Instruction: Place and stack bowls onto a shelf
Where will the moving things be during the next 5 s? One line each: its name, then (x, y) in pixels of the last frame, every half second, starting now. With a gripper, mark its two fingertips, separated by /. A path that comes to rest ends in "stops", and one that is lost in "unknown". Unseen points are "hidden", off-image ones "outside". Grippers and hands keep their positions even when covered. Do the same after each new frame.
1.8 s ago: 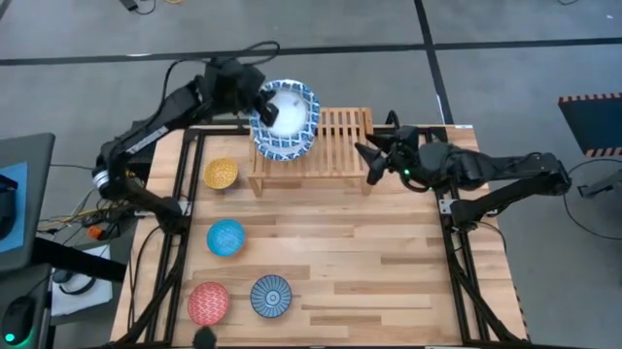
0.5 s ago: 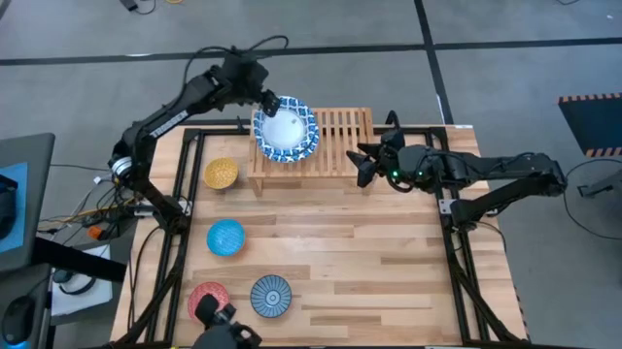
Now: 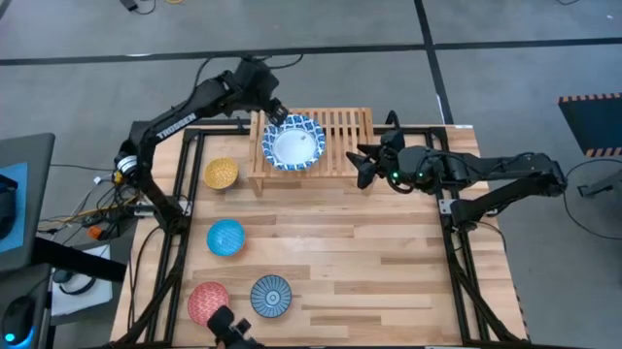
blue and white patterned bowl: (294, 142) (294, 142) (283, 132) stops
dark blue striped bowl: (271, 296) (271, 296) (271, 296) (271, 296) (271, 296) (271, 296) (271, 296) (271, 296) (271, 296) (271, 296) (282, 277)
robot's left gripper: (273, 96)/(281, 103) (288, 124)/(294, 132) (272, 128)/(278, 136) (267, 109)/(275, 116) (271, 135)/(280, 143) (259, 129)/(268, 135) (264, 133)/(272, 139) (263, 185)/(270, 193) (262, 235)/(264, 246) (276, 270)/(275, 278) (276, 270)/(276, 273)
robot's right gripper: (347, 153)/(357, 146) (346, 152)/(356, 145) (345, 154)/(355, 147) (346, 155)/(355, 147) (332, 178)/(338, 169) (315, 183)/(320, 173) (319, 181)/(324, 171) (326, 223)/(331, 213) (320, 217)/(327, 208) (349, 183)/(357, 175) (351, 186)/(358, 177)

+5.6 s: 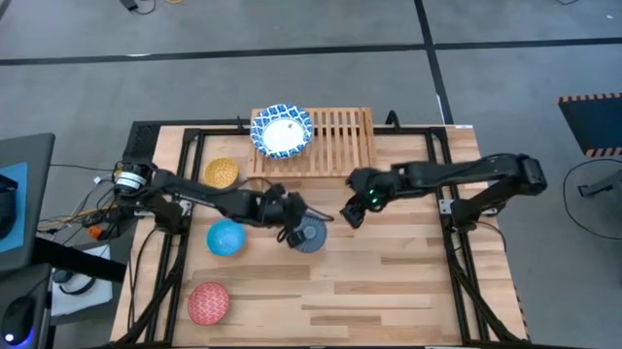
dark blue striped bowl: (307, 233) (317, 211) (315, 212) (323, 214) (331, 216) (342, 162) (346, 136) (345, 131) stops
robot's left gripper: (304, 215)/(304, 216) (308, 192)/(308, 192) (312, 194)/(312, 194) (323, 193)/(323, 194) (330, 202)/(331, 202) (302, 167)/(302, 169) (247, 170)/(253, 178) (235, 168)/(242, 175) (229, 173)/(236, 179) (227, 182)/(232, 189) (225, 182)/(232, 187)
robot's right gripper: (339, 214)/(346, 204) (325, 209)/(333, 199) (329, 204)/(334, 198) (332, 202)/(337, 195) (337, 202)/(338, 201) (345, 157)/(347, 155) (354, 134)/(356, 133) (350, 133)/(358, 131) (356, 109)/(366, 107) (364, 109)/(374, 106) (360, 117)/(370, 112)

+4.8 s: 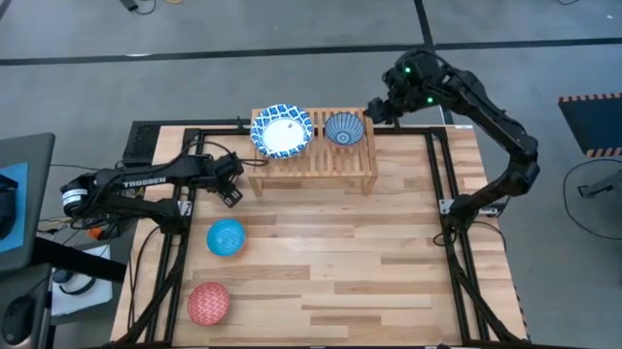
yellow bowl: (221, 174) (221, 174) (221, 174) (221, 174) (224, 170) (224, 158) (217, 139) (240, 125) (297, 119) (317, 118) (317, 119)
robot's left gripper: (225, 180)/(231, 187) (224, 179)/(232, 182) (208, 162)/(217, 163) (202, 163)/(212, 163) (209, 175)/(217, 175) (207, 168)/(208, 168) (205, 130)/(205, 130) (230, 113)/(230, 113) (284, 98)/(284, 98) (303, 95)/(303, 95) (304, 98)/(304, 98)
robot's right gripper: (362, 113)/(372, 109) (359, 119)/(369, 114) (360, 120)/(369, 114) (363, 123)/(372, 117) (362, 125)/(372, 118) (363, 126)/(373, 119) (344, 129)/(352, 121) (318, 125)/(325, 113) (322, 115)/(334, 100) (325, 117)/(338, 101) (330, 115)/(341, 101)

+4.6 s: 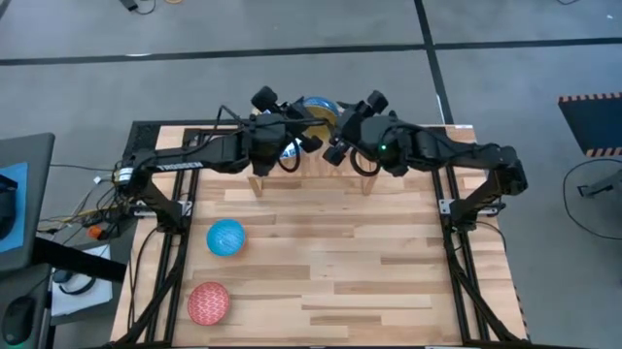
yellow bowl: (319, 118) (317, 119) (316, 121) (317, 122) (318, 120) (310, 134) (307, 117) (304, 132) (301, 146) (301, 157) (299, 169)
robot's left gripper: (304, 96)/(304, 96) (304, 99)/(305, 99) (302, 102)/(303, 103) (297, 94)/(297, 95) (305, 106)/(305, 106) (300, 121)/(300, 121) (290, 99)/(291, 99) (294, 112)/(294, 112) (292, 131)/(292, 131) (296, 141)/(296, 141) (299, 154)/(300, 154)
robot's right gripper: (325, 118)/(338, 102) (330, 116)/(340, 103) (332, 112)/(337, 104) (337, 119)/(341, 109) (343, 144)/(341, 134) (337, 117)/(341, 106) (331, 115)/(337, 106) (328, 157)/(324, 147) (317, 167)/(312, 159) (318, 172)/(313, 165) (321, 186)/(315, 179)

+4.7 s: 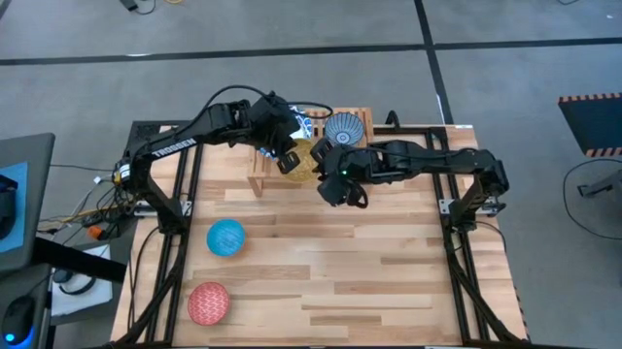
yellow bowl: (300, 160) (299, 174) (297, 189) (298, 194) (315, 161) (332, 129) (343, 120) (348, 125) (346, 123) stops
robot's left gripper: (296, 143)/(296, 143) (301, 160)/(301, 161) (303, 172)/(303, 173) (305, 177)/(305, 178) (303, 149)/(303, 156) (262, 98)/(268, 111) (249, 100)/(256, 112) (253, 103)/(260, 115) (252, 107)/(259, 119) (247, 120)/(254, 131) (250, 151)/(258, 160)
robot's right gripper: (319, 179)/(313, 172) (323, 187)/(317, 180) (317, 202)/(310, 197) (315, 210)/(312, 208) (317, 197)/(315, 195) (331, 157)/(329, 154) (346, 139)/(345, 137) (347, 148)/(346, 145) (343, 142)/(342, 133) (348, 146)/(345, 131) (350, 144)/(350, 129)

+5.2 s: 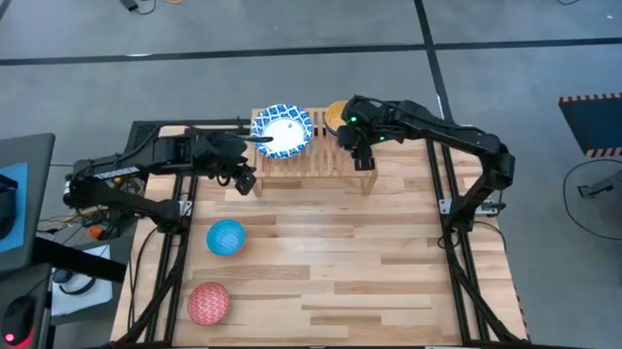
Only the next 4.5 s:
turquoise bowl: (225, 238) (225, 238) (225, 238) (228, 235) (245, 221) (270, 207) (296, 203) (290, 213) (287, 212) (315, 174)
robot's left gripper: (250, 161)/(257, 169) (242, 190)/(249, 198) (222, 216)/(228, 223) (220, 226)/(221, 227) (238, 204)/(238, 204) (273, 189)/(273, 189) (295, 185)/(295, 186) (300, 197)/(300, 198) (303, 195)/(303, 196) (305, 153)/(305, 153)
robot's right gripper: (347, 149)/(345, 134) (347, 148)/(347, 132) (342, 171)/(343, 156) (341, 173)/(344, 158) (327, 188)/(326, 173) (319, 219)/(312, 206) (325, 221)/(317, 211) (325, 220)/(316, 213) (321, 225)/(313, 219) (351, 160)/(360, 149)

